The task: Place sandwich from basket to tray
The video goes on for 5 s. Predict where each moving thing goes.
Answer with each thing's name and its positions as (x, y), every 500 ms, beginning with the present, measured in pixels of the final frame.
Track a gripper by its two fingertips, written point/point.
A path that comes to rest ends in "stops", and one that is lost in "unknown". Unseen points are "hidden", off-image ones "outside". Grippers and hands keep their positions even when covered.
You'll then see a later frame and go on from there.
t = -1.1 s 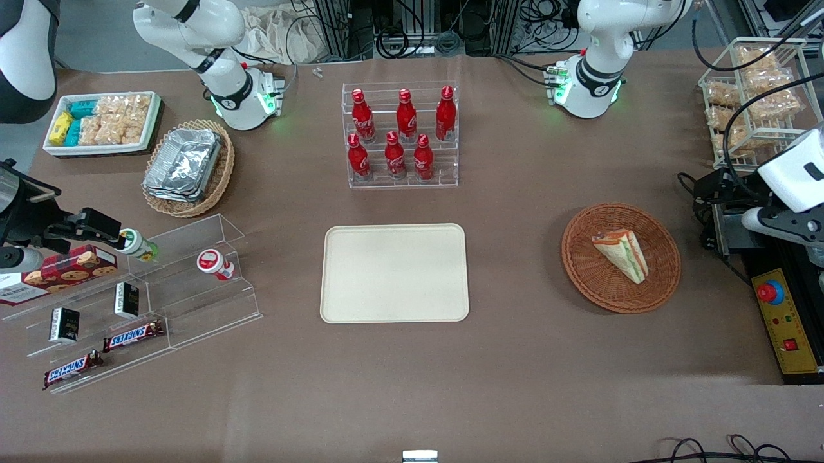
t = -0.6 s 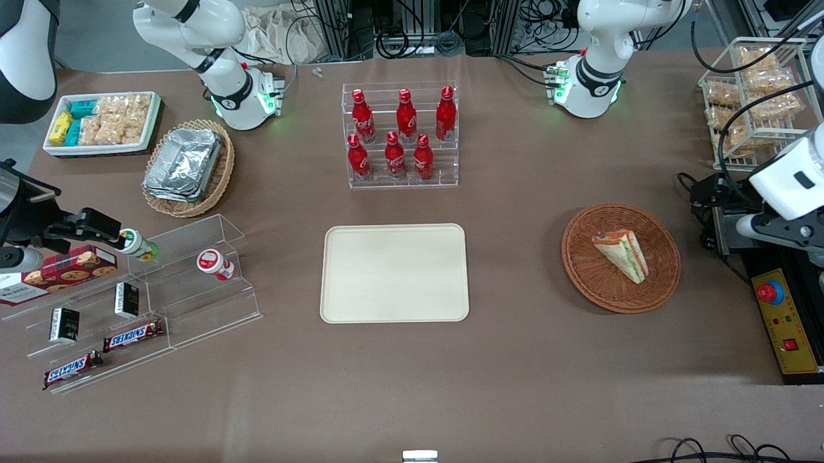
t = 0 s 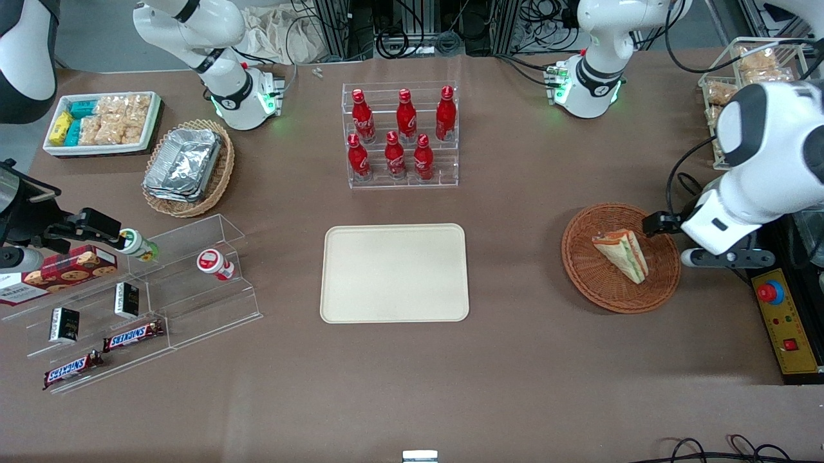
wrapped triangular sandwich: (623, 253) (623, 253) (623, 253) (623, 253) (625, 255) (643, 256) (663, 245) (624, 242) hidden hidden hidden
gripper: (648, 233)/(693, 234) (629, 252)/(661, 236) (628, 253)/(651, 229) (622, 260)/(639, 233) (616, 257)/(628, 239) (630, 257)/(636, 248) (683, 237)/(690, 232) (569, 222)/(578, 221) (462, 259)/(469, 258) (448, 267)/(455, 266) (445, 267)/(453, 266)

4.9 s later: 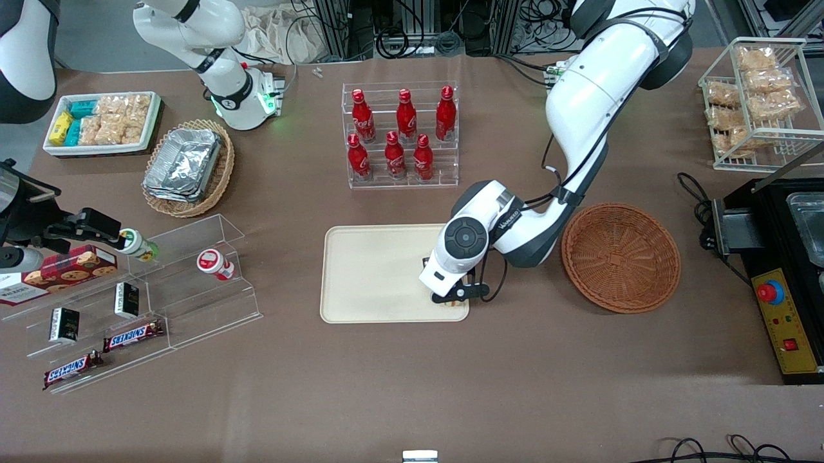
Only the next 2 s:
gripper: (445, 267)/(452, 265) (438, 270)/(462, 266) (467, 276)/(505, 268) (583, 241)/(631, 240) (687, 208)/(740, 216)

